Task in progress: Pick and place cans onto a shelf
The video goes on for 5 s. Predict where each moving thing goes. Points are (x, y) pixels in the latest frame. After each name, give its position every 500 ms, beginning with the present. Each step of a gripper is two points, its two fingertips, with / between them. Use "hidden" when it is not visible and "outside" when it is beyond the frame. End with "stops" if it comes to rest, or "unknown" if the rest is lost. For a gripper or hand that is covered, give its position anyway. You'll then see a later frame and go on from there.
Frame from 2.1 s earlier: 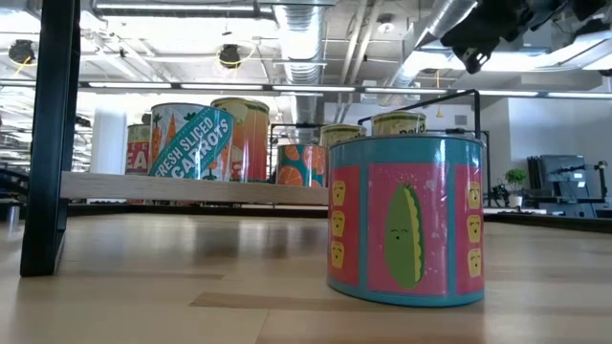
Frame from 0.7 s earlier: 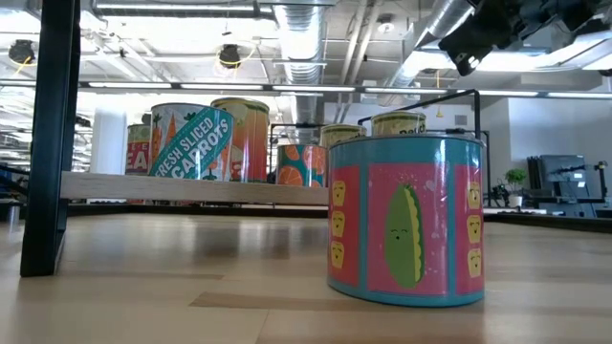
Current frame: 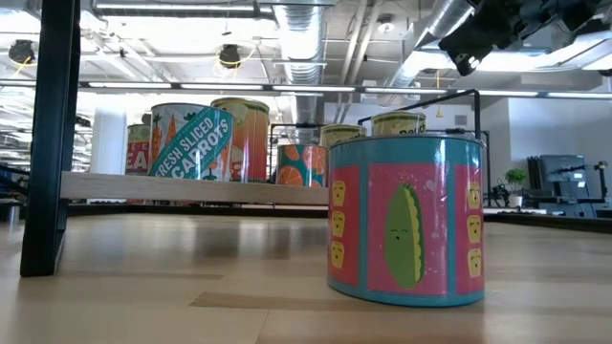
tall orange corn can: hidden hidden hidden hidden (336, 18) (290, 55) (279, 100) (277, 122) (275, 127) stops
robot's left gripper: outside outside outside outside outside outside (289, 49)/(289, 49) (289, 69)/(289, 69) (286, 72)/(288, 71) (283, 72)/(288, 69) outside
robot's right gripper: (441, 43)/(441, 43) (441, 43)/(440, 44) (439, 46)/(438, 47) (439, 46)/(439, 47) (445, 34)/(445, 35) (457, 33)/(457, 34) (457, 32)/(456, 33) (457, 33)/(457, 33) (457, 34)/(457, 34) (457, 34)/(457, 35) (462, 31)/(461, 32)

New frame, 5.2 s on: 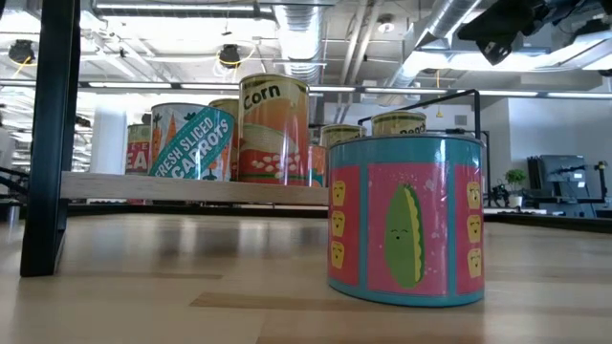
short pink and teal can: (405, 220) (405, 220) (405, 220) (405, 220) (407, 219) (429, 216) (403, 143) (364, 134) (346, 144) (344, 150) (346, 163)
robot's left gripper: outside outside outside (178, 5)/(178, 5) (175, 12)/(175, 12) (175, 13)/(175, 13) (178, 12)/(178, 12) stops
robot's right gripper: (460, 32)/(460, 33) (467, 28)/(466, 29) (512, 23)/(508, 28) (524, 60)/(461, 78) (540, 148)/(456, 142) (477, 180)/(465, 178) (446, 58)/(444, 59) (352, 109)/(352, 110) (342, 119)/(342, 120) (347, 128)/(347, 129) (347, 142)/(347, 143)

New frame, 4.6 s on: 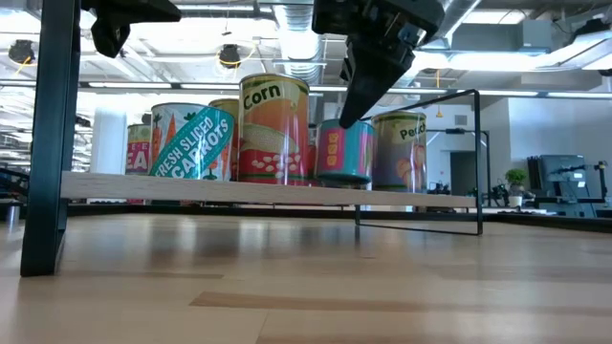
robot's left gripper: (181, 15)/(181, 15) (181, 14)/(181, 14) (181, 13)/(181, 13) (181, 13)/(181, 13) (180, 12)/(180, 12) (184, 15)/(184, 15) (213, 15)/(213, 15) (225, 35)/(225, 35) (223, 44)/(223, 44) (209, 46)/(209, 46) (174, 59)/(174, 59)
robot's right gripper: (345, 127)/(345, 127) (345, 145)/(345, 146) (349, 140)/(348, 140) (344, 141)/(343, 142) (337, 137)/(335, 139) (342, 120)/(340, 122) (355, 22)/(355, 23) (364, 15)/(364, 15) (406, 44)/(406, 44) (452, 64)/(452, 64) (474, 80)/(474, 80)

